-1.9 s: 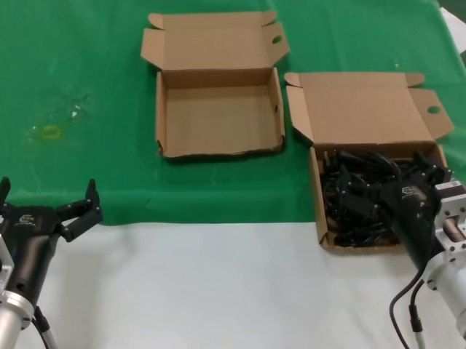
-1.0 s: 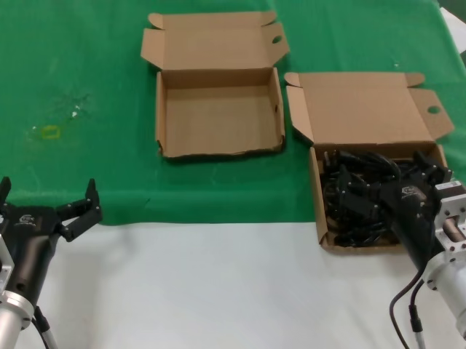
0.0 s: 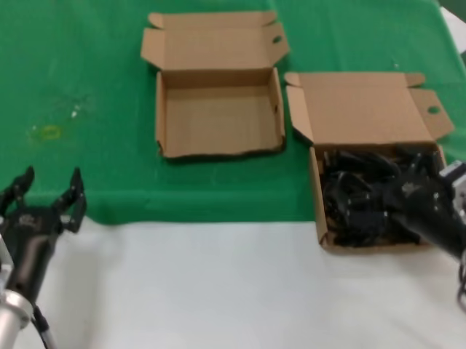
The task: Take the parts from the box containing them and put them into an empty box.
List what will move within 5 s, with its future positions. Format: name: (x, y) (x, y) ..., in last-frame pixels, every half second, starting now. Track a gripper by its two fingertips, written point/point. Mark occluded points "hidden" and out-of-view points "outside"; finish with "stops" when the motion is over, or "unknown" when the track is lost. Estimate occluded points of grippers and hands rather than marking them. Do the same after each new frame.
black bundled power cord: (374, 188) (374, 188) (374, 188) (374, 188) (374, 188) (374, 188) (374, 187) (383, 179) (363, 146) (325, 113) (269, 101)
robot's left gripper: (24, 177)/(73, 176) (38, 174)/(62, 173) (47, 172)/(53, 172) stops
robot's right gripper: (337, 188)/(395, 148) (391, 221)/(415, 156) (416, 215)/(419, 149) (399, 187)/(405, 125) (385, 185)/(390, 127) (381, 179)/(384, 136) (381, 168)/(382, 147) (388, 150)/(389, 141) (376, 118)/(377, 111) (339, 87)/(340, 80) (283, 71)/(284, 64)

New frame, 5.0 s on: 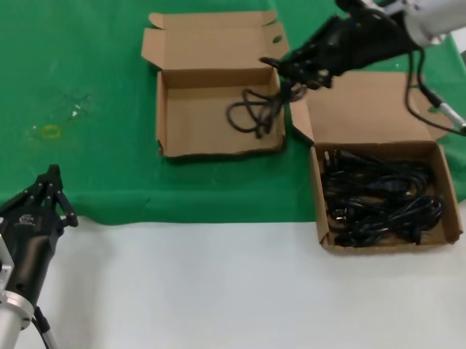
black bundled power cord: (269, 101) (239, 99) (221, 99) (225, 101) (222, 110) (218, 117) stops
robot's left gripper: (47, 172)/(53, 172) (47, 172)/(53, 172) (47, 172)/(53, 172) (47, 172)/(53, 172) (47, 172)/(53, 172) (47, 172)/(53, 172) (46, 172)/(54, 172) (39, 174)/(61, 173) (23, 177)/(74, 176) (8, 183)/(84, 181) (4, 185)/(87, 183)
robot's right gripper: (283, 71)/(284, 64) (242, 63)/(244, 56) (227, 71)/(229, 65) (235, 79)/(238, 73) (235, 66)/(238, 60) (232, 63)/(240, 48) (229, 71)/(245, 41) (217, 101)/(248, 56) (221, 124)/(265, 81) (247, 140)/(300, 106) (291, 153)/(352, 130)

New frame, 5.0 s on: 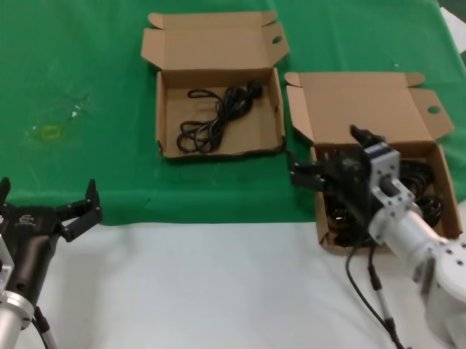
robot's right gripper: (291, 153)/(352, 130) (344, 166)/(414, 151) (352, 167)/(423, 153) stops

